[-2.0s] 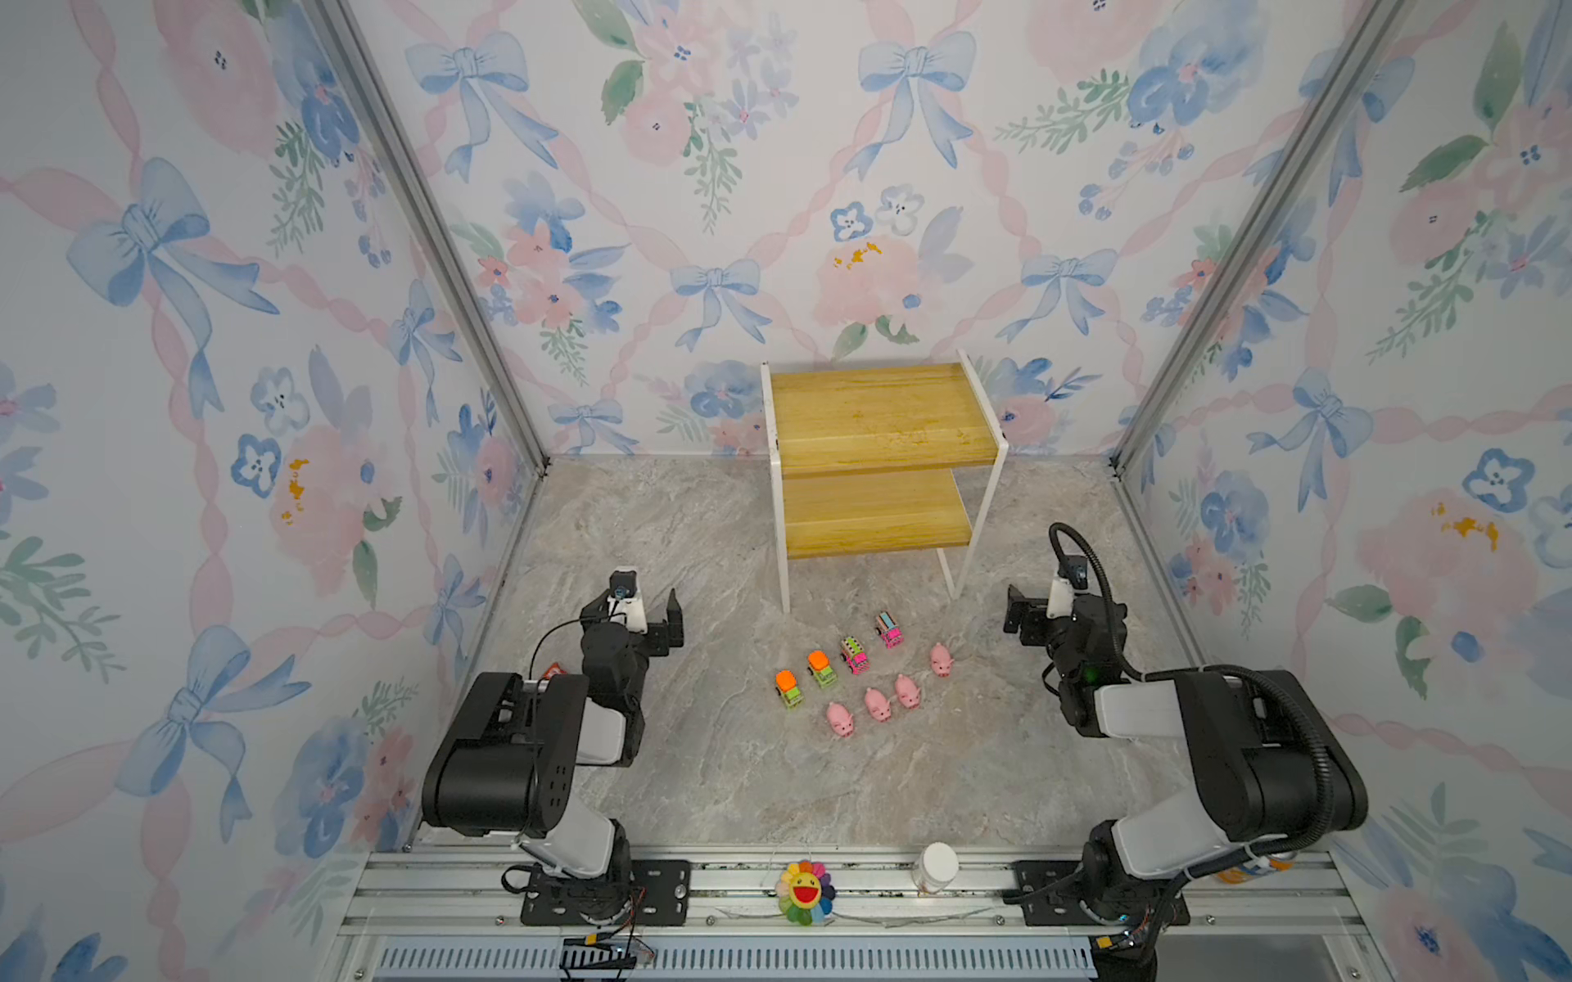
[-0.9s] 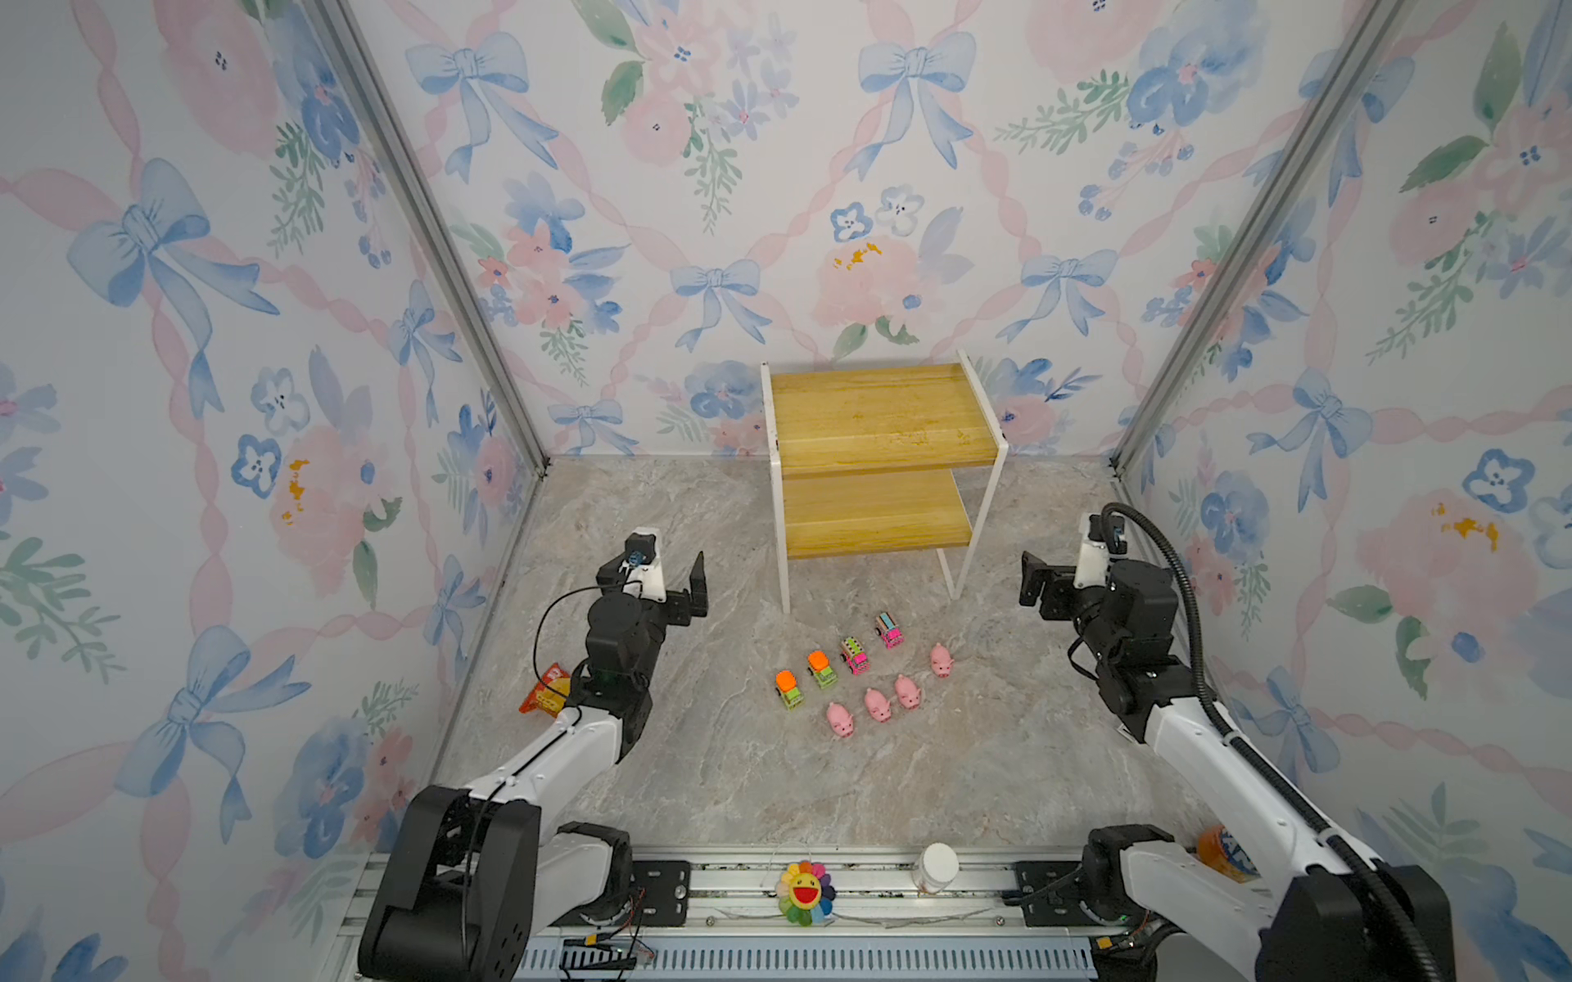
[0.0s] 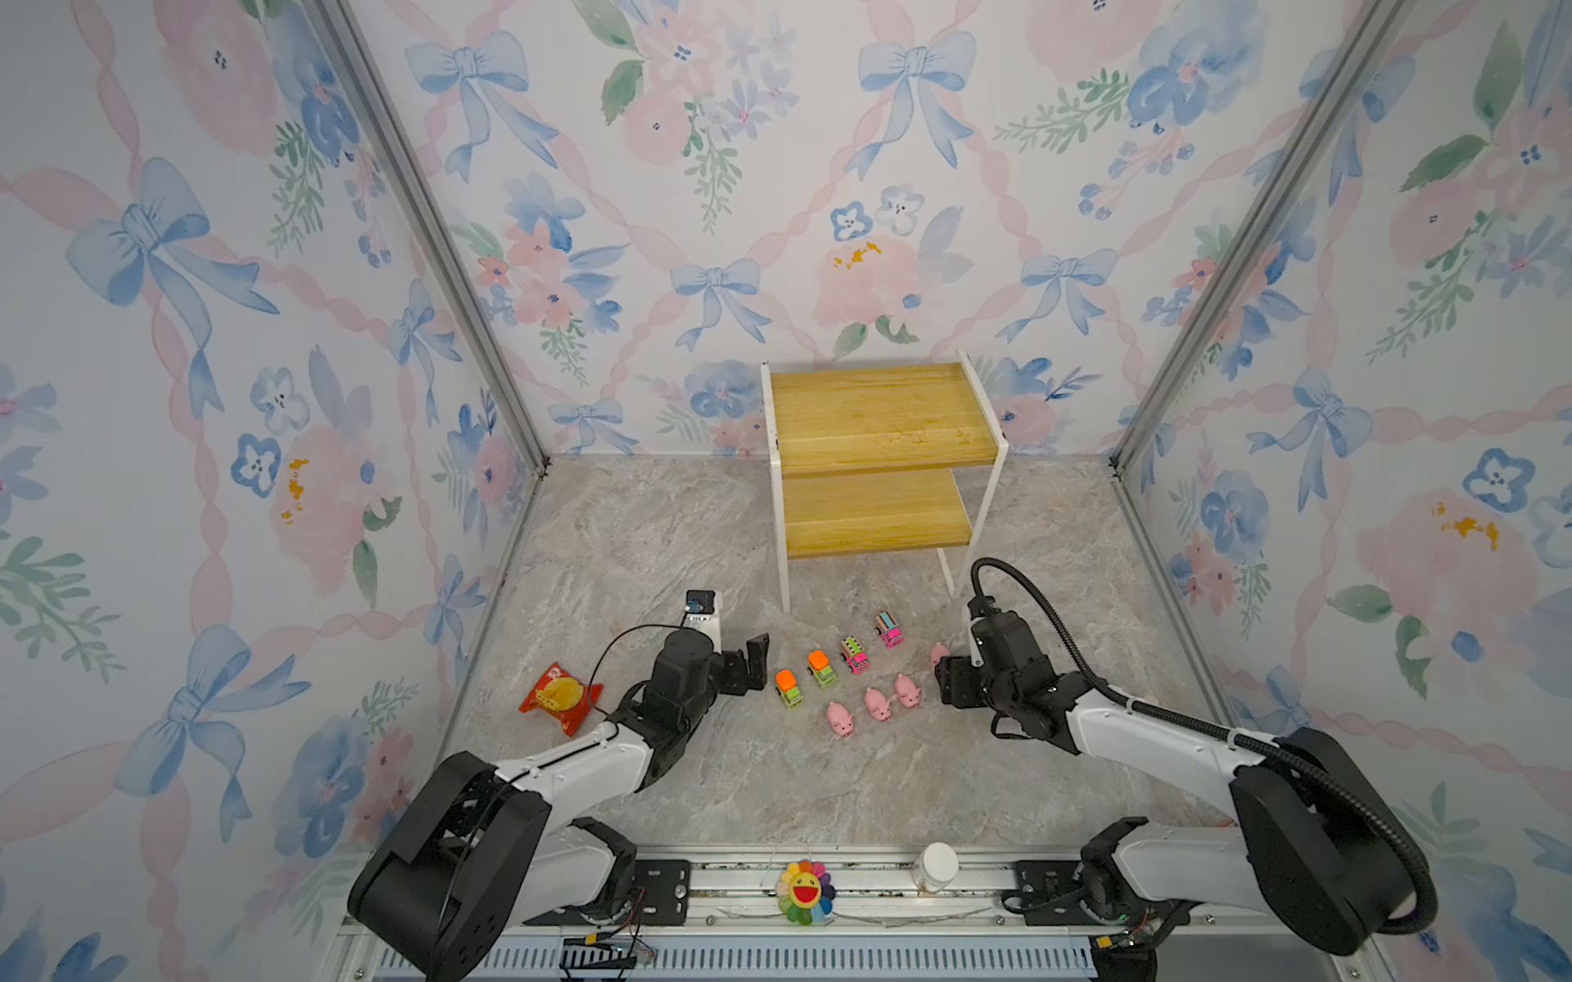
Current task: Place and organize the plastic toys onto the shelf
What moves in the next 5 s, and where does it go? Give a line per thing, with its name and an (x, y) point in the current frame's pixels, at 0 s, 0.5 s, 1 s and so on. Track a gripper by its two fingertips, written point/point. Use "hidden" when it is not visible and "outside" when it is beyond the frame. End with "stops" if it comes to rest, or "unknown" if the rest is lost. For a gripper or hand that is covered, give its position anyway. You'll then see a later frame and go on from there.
pink toy pig: (941, 660) (941, 660) (942, 660) (943, 660) (948, 653) (963, 597) (941, 537) (929, 514) stops
right gripper: (936, 663)/(978, 653) (926, 665)/(965, 655) (928, 664)/(959, 656) (933, 665)/(953, 660) (938, 660)/(958, 655) (955, 606)/(975, 601) (934, 549)/(953, 542) (922, 524)/(941, 519) (922, 522)/(943, 517) (915, 527)/(943, 522) (916, 545)/(954, 539)

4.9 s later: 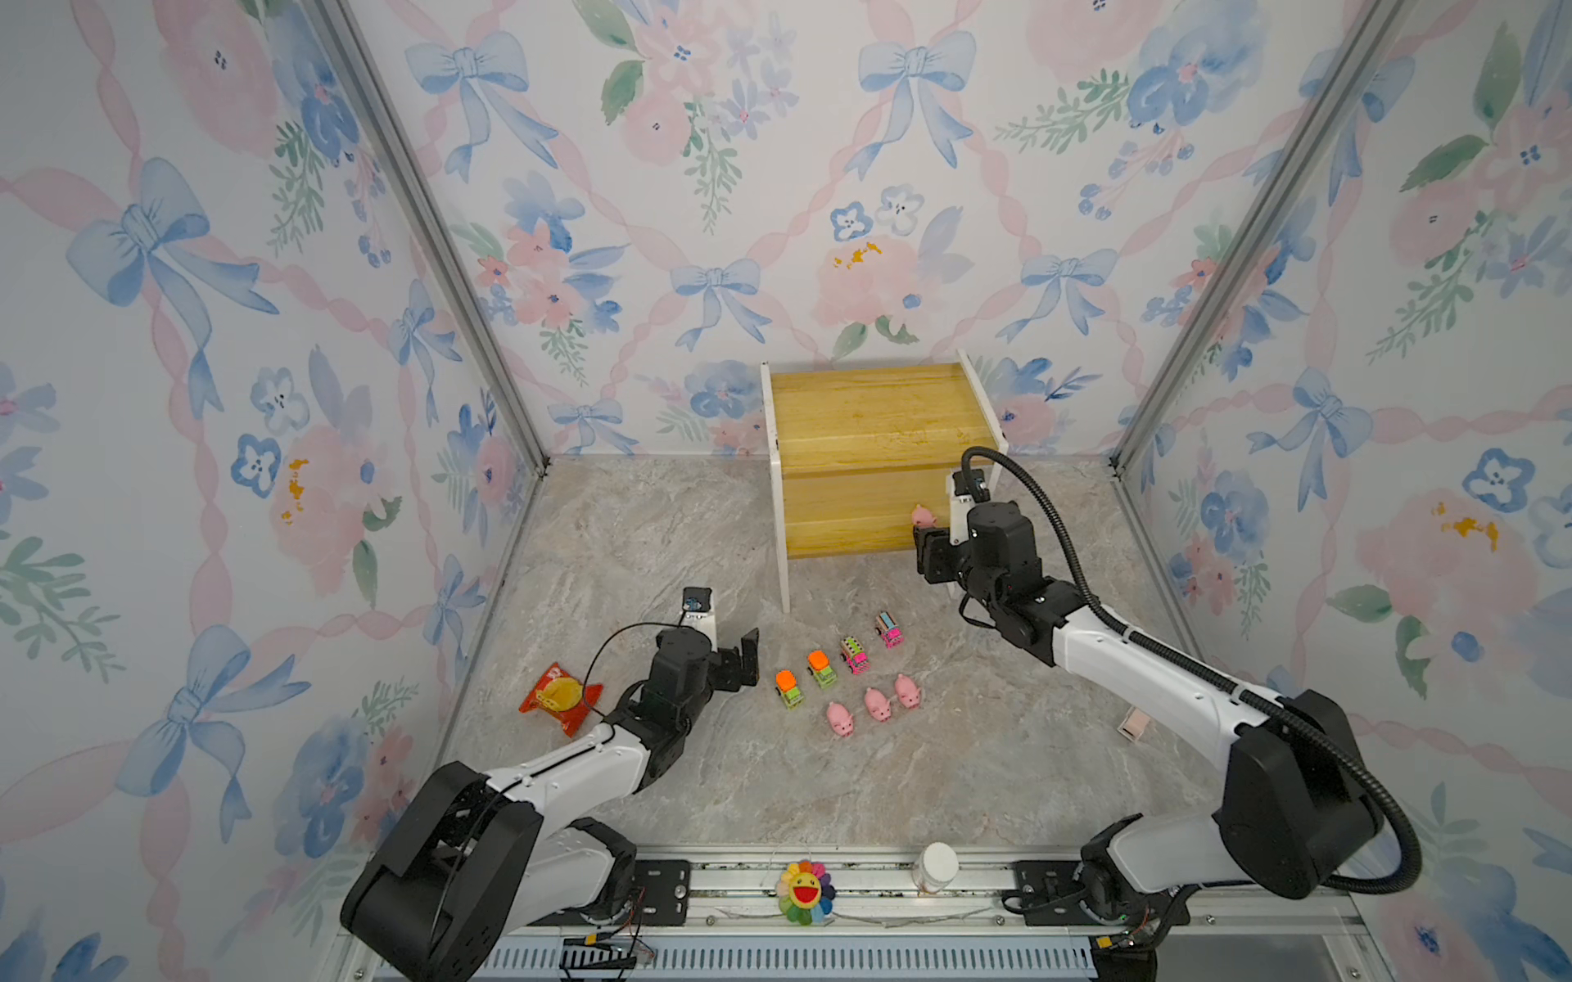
pink toy pig: (906, 692) (906, 692) (906, 692) (906, 692) (907, 692) (910, 690) (908, 671) (898, 615) (889, 559) (883, 530) (881, 525)
right gripper: (914, 530)/(951, 525) (919, 594)/(960, 583) (903, 687)/(937, 672) (894, 699)/(926, 685) (895, 697)/(925, 686) (900, 697)/(920, 690) (898, 678)/(918, 671) (889, 621)/(908, 615) (879, 564)/(898, 559) (873, 535)/(893, 530) (871, 530)/(890, 525)

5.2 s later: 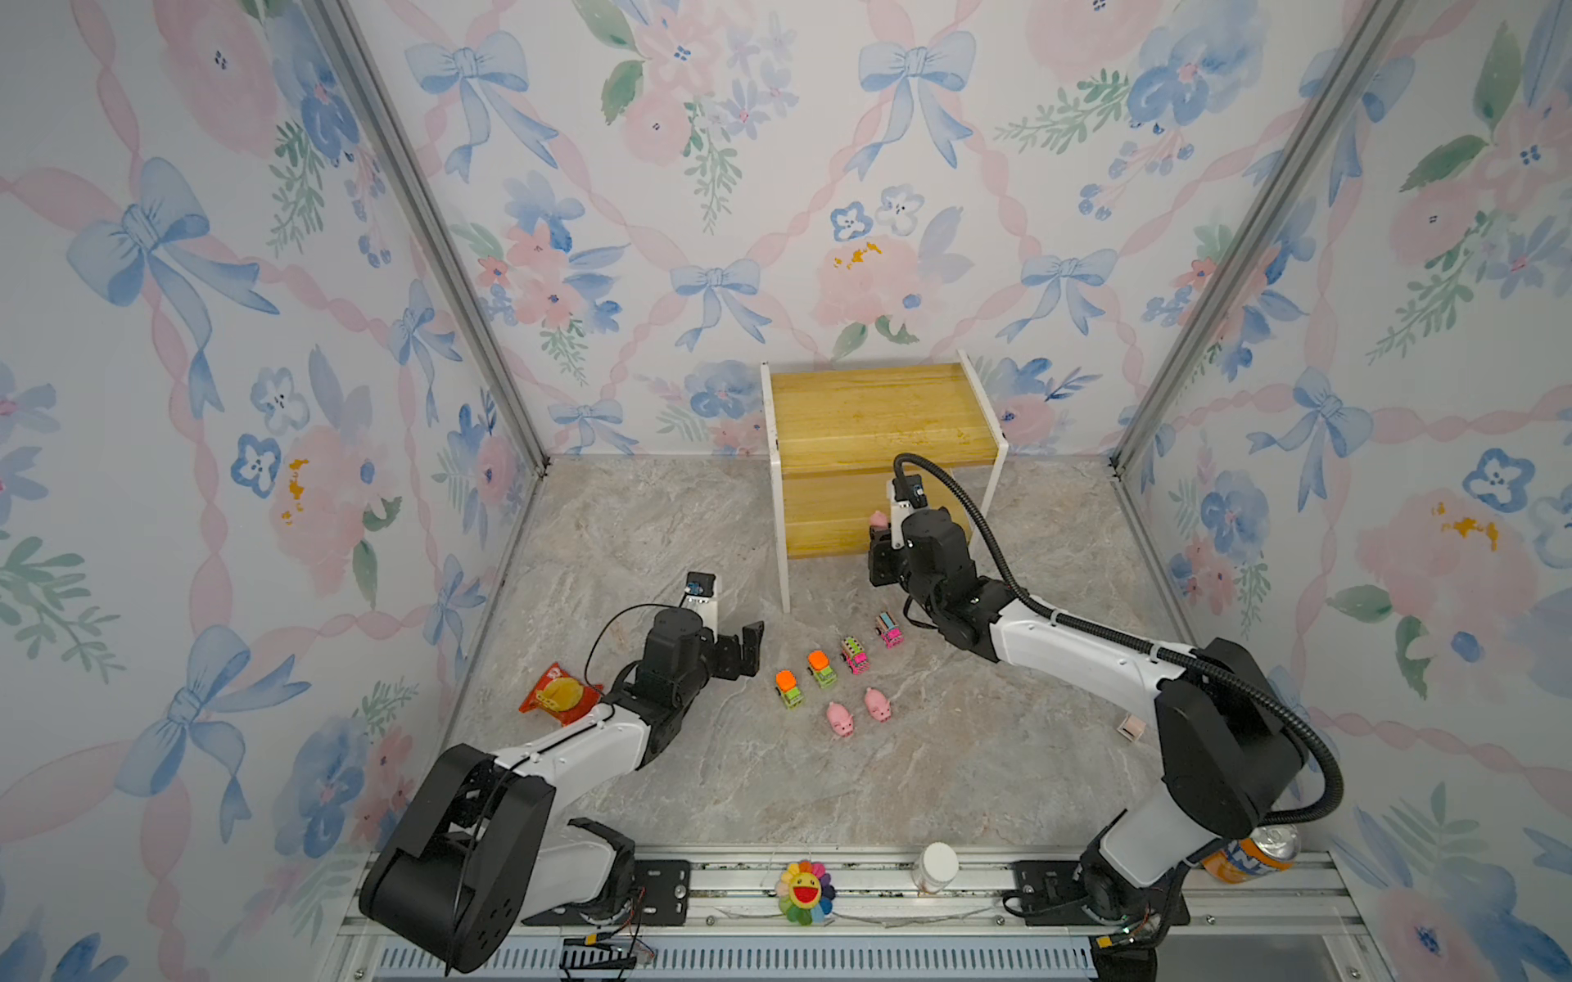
right gripper: (869, 528)/(889, 523) (879, 523)/(899, 520) (876, 523)/(896, 520) (871, 523)/(893, 520) (869, 527)/(897, 523) (876, 542)/(911, 536) (912, 568)/(949, 561) (919, 635)/(953, 625) (897, 700)/(927, 686) (881, 715)/(909, 699) (869, 712)/(896, 695)

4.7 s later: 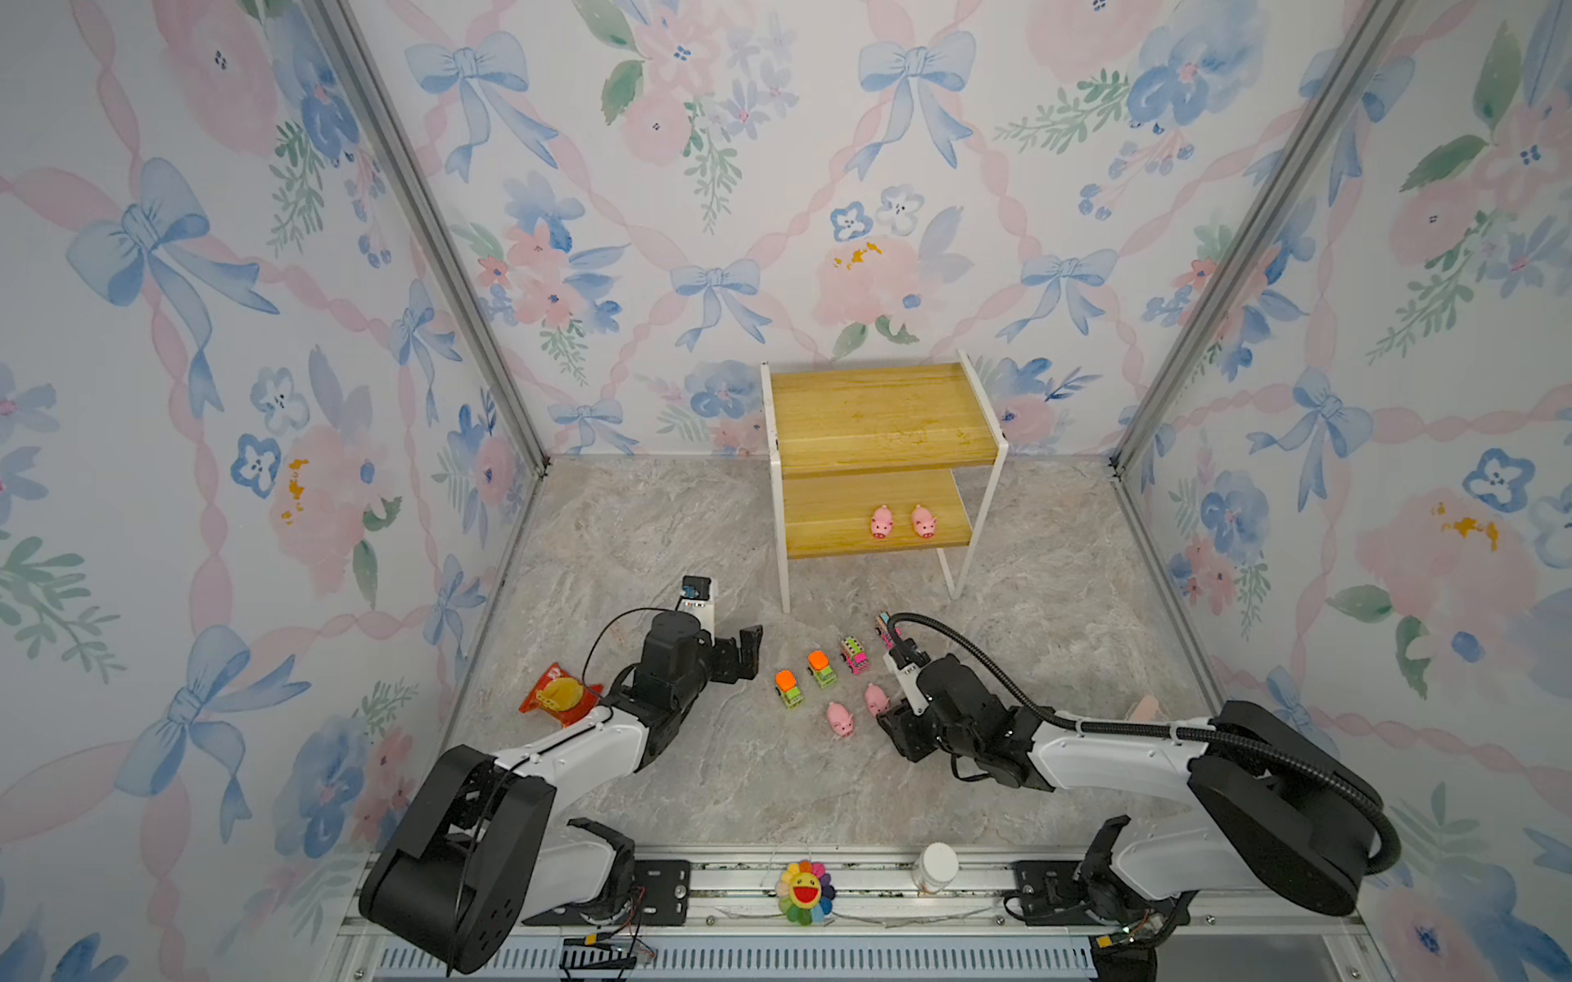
pink toy pig: (877, 705) (877, 700) (879, 700) (879, 702) (860, 641) (847, 579) (845, 551) (846, 541) (852, 534) stops
right gripper: (875, 717)/(901, 700) (865, 709)/(892, 692) (868, 708)/(890, 696) (871, 709)/(889, 699) (852, 653)/(872, 643) (840, 591)/(859, 581) (838, 562)/(857, 554) (839, 550)/(858, 544) (842, 541)/(862, 536) stops

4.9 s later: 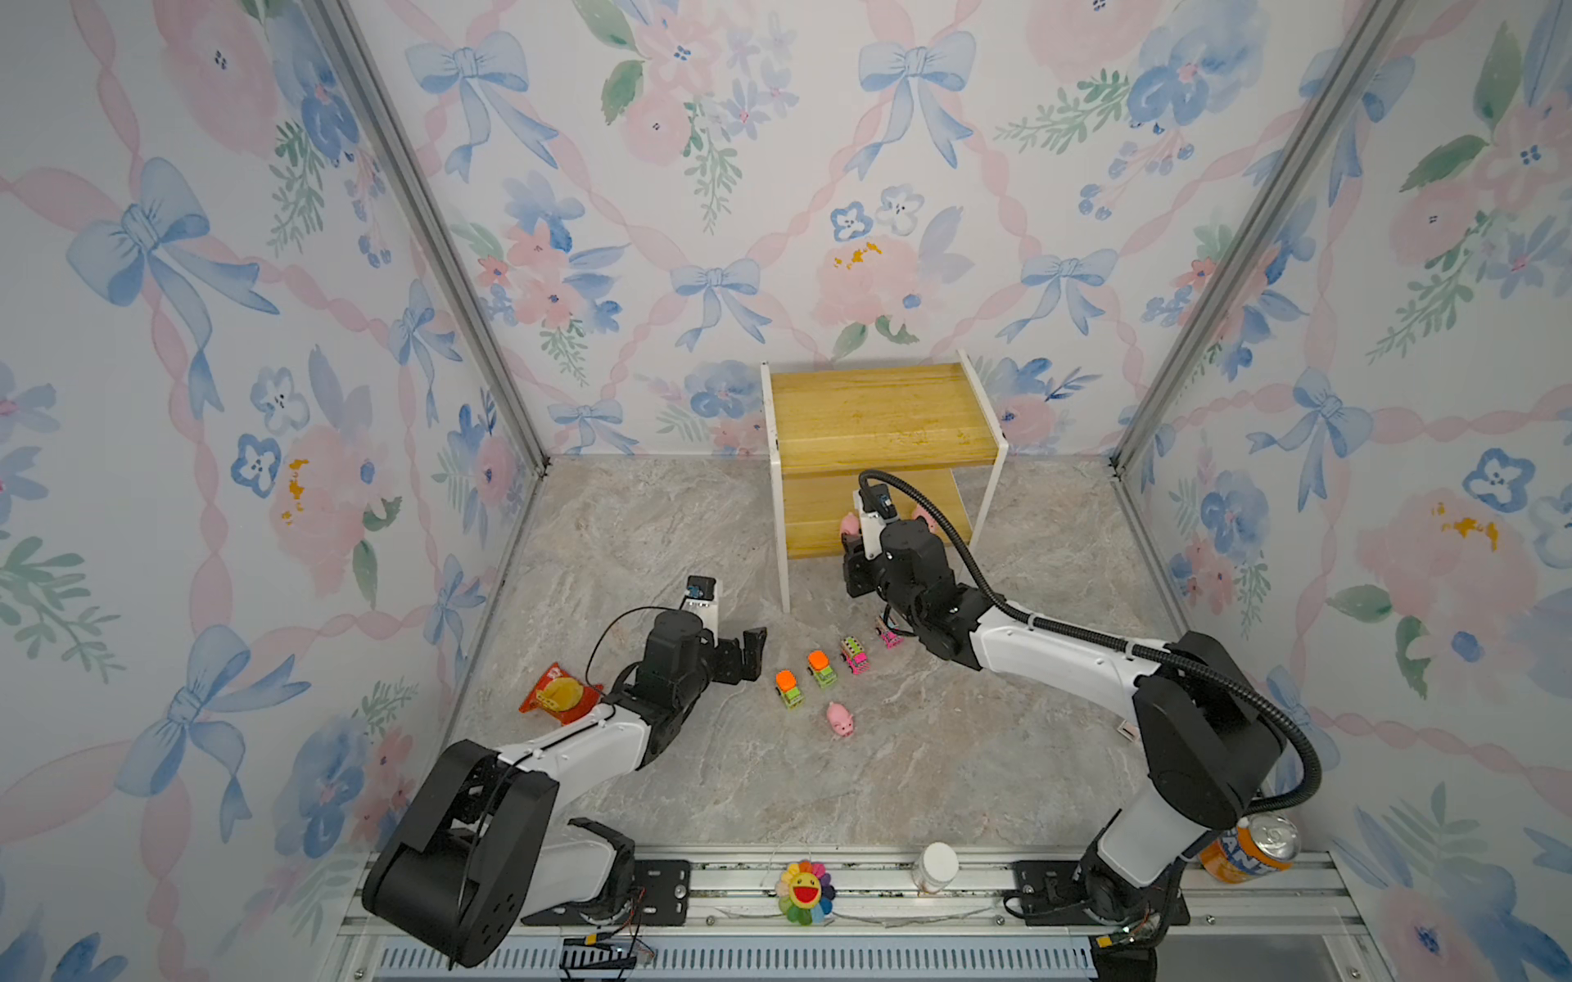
right gripper: (840, 535)/(860, 530) (838, 530)/(857, 525) (840, 530)/(860, 525) (838, 528)/(860, 525) (835, 529)/(862, 524) (833, 530)/(865, 523) (837, 536)/(871, 529) (874, 561)/(910, 552) (887, 631)/(920, 617) (863, 704)/(892, 686) (837, 728)/(864, 709)

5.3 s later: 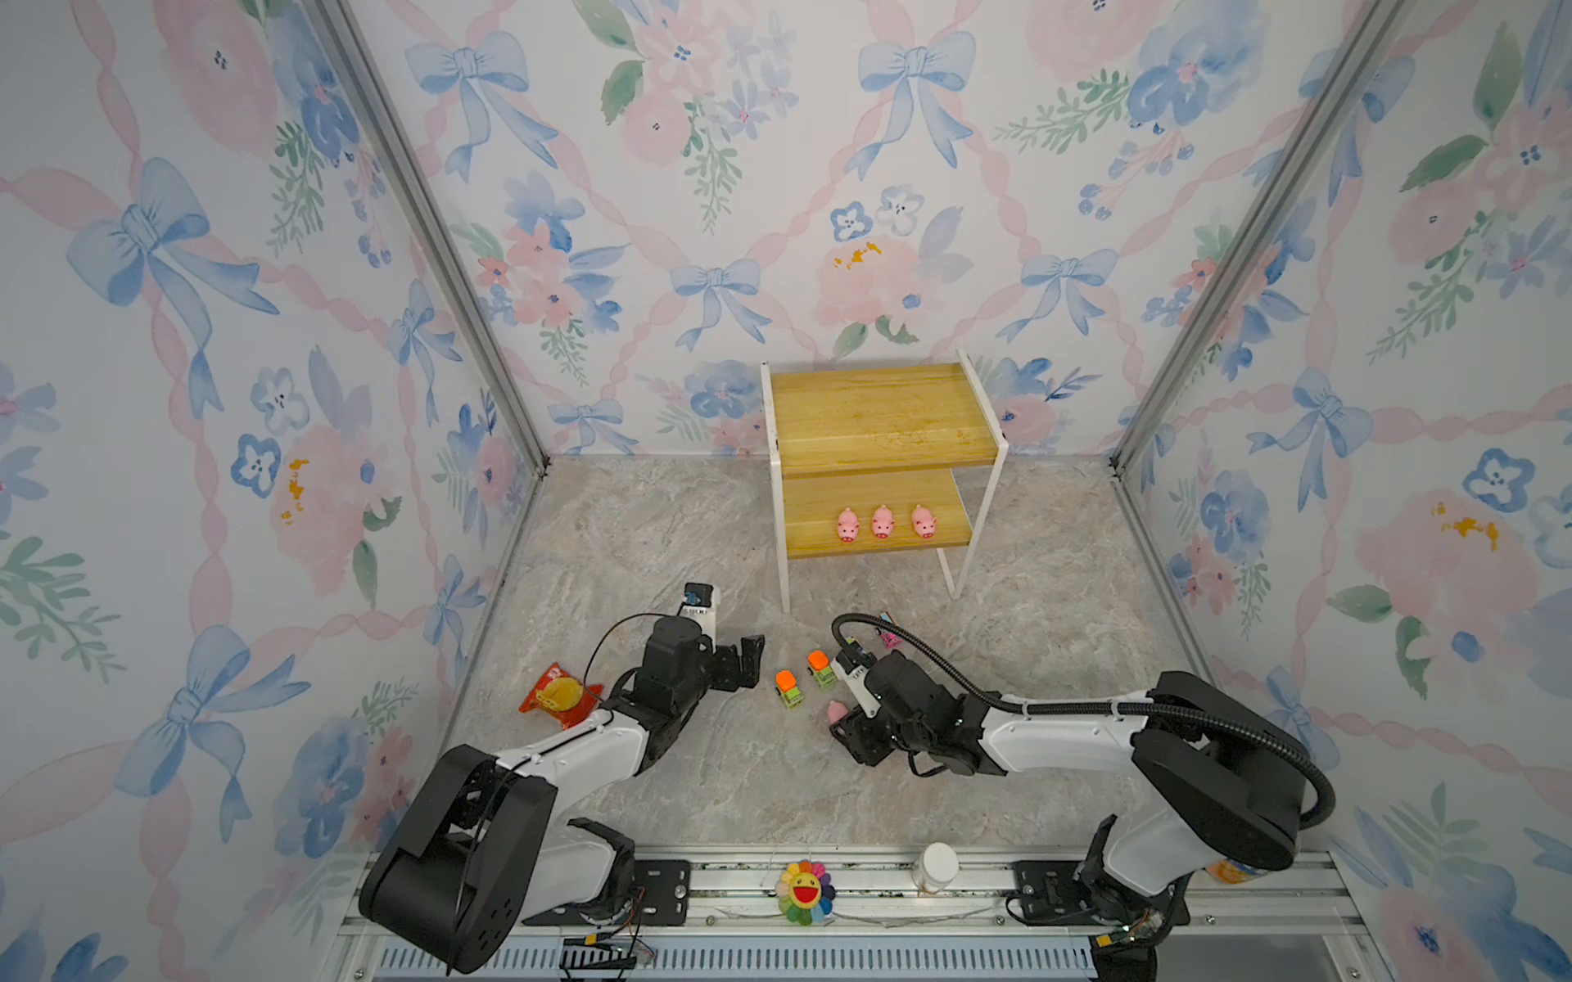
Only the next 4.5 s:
pink toy pig: (840, 719) (840, 716) (839, 695) (838, 661) (832, 626) (822, 589) (812, 552) (808, 536) stops
right gripper: (828, 727)/(855, 707) (831, 723)/(851, 711) (832, 704)/(849, 694) (831, 675)/(848, 663) (824, 640)/(842, 628) (815, 603)/(833, 592) (805, 565)/(824, 555) (800, 548)/(820, 539) stops

